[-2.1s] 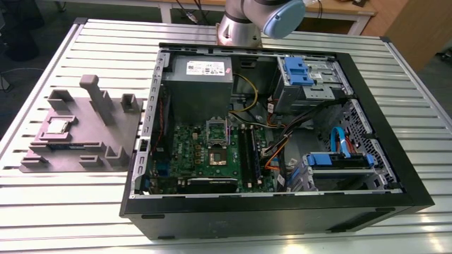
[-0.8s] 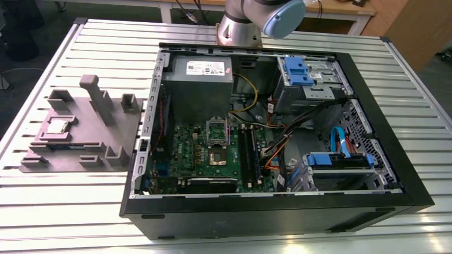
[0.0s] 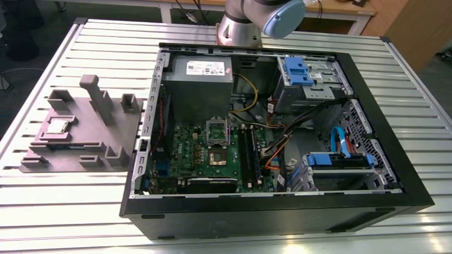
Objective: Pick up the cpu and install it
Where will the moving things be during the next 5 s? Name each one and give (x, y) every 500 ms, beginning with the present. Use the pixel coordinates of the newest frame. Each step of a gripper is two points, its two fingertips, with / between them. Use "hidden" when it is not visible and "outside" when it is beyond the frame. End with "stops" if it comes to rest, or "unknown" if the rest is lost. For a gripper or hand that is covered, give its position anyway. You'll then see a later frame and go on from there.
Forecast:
gripper: (9, 61)/outside (9, 61)/outside (11, 64)/outside (12, 67)/outside (12, 67)/outside (12, 67)/outside (13, 67)/outside (16, 69)/outside (18, 71)/outside (23, 74)/outside (26, 77)/outside

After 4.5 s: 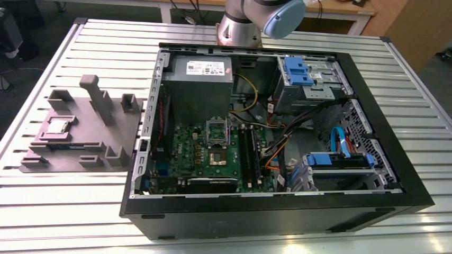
gripper: (23, 74)/outside (26, 77)/outside (27, 78)/outside (27, 78)/outside (27, 79)/outside (28, 79)/outside (28, 80)/outside (28, 80)/outside (30, 82)/(0, 82) stops

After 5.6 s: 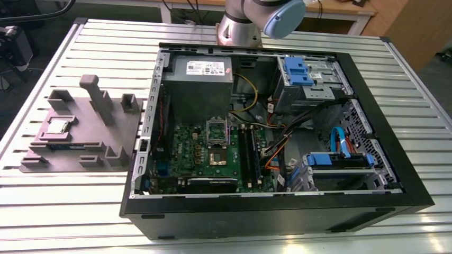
gripper: (32, 85)/(3, 84) (32, 85)/(3, 84) (35, 86)/(6, 85) (38, 88)/(9, 88) (38, 92)/(9, 91) (39, 94)/(11, 93) (42, 96)/(13, 96) (43, 99)/(16, 98) stops

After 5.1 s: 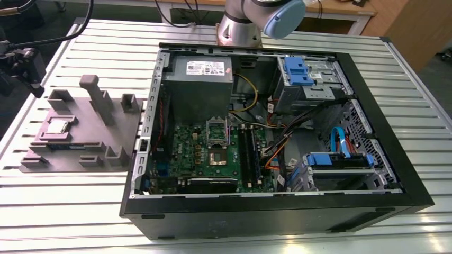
gripper: (45, 100)/(17, 100) (45, 102)/(17, 101) (47, 104)/(20, 104) (50, 107)/(23, 107) (53, 110)/(27, 110) (57, 111)/(28, 111) (59, 111)/(30, 111) (61, 113)/(32, 113) (63, 116)/(35, 116) stops

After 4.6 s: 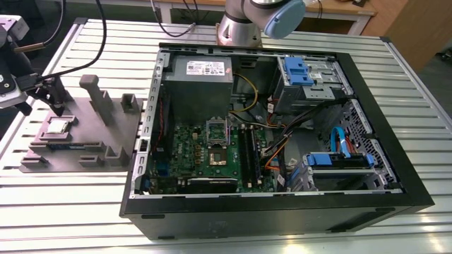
gripper: (65, 118)/(37, 118) (65, 118)/(37, 119) (67, 120)/(40, 121) (70, 123)/(43, 123) (72, 125)/(45, 125) (73, 127)/(47, 127) (74, 128)/(48, 128) (74, 129)/(48, 129) stops

